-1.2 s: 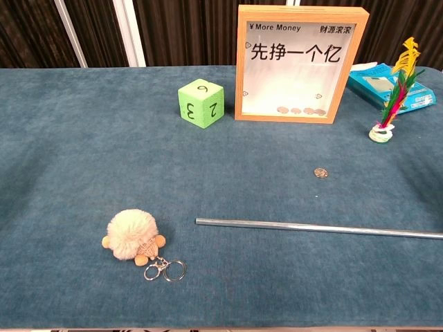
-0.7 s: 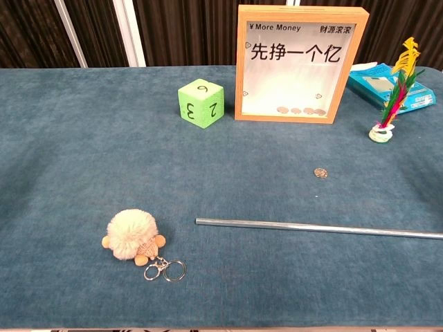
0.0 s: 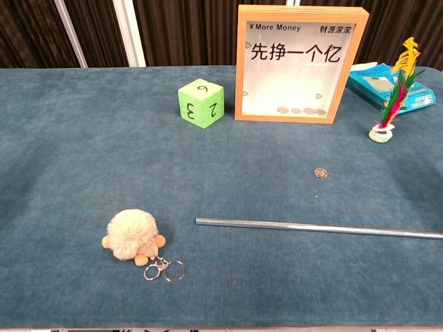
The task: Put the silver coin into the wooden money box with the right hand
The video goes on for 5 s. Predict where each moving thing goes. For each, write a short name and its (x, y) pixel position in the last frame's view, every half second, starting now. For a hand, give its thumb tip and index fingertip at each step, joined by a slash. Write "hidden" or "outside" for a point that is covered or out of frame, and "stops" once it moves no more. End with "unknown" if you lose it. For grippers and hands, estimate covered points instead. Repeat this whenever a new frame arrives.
silver coin: (320, 173) (320, 173) (320, 173) (320, 173) (320, 173) (320, 173) (320, 173) (320, 171) (323, 173) (329, 170) (333, 146)
right robot hand: outside (421, 151)/(400, 113) (376, 152)/(359, 119) (359, 167)/(344, 141) (340, 175)/(326, 152) (330, 181)/(317, 162) (329, 184)/(318, 168) (326, 184)/(315, 170) (322, 180)/(319, 172) (322, 173)/(324, 168) (324, 150)/(327, 145)

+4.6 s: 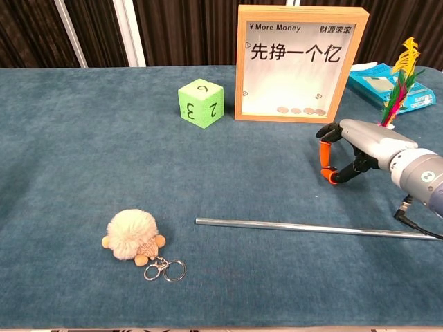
silver coin: (330, 169) (334, 138) (344, 41) hidden hidden hidden hidden (305, 6) (305, 6) (307, 7) (295, 75)
right robot hand: (322, 171)/(325, 167) (325, 142)/(328, 138) (335, 46)/(337, 41) outside outside outside (300, 1)/(303, 0) stops

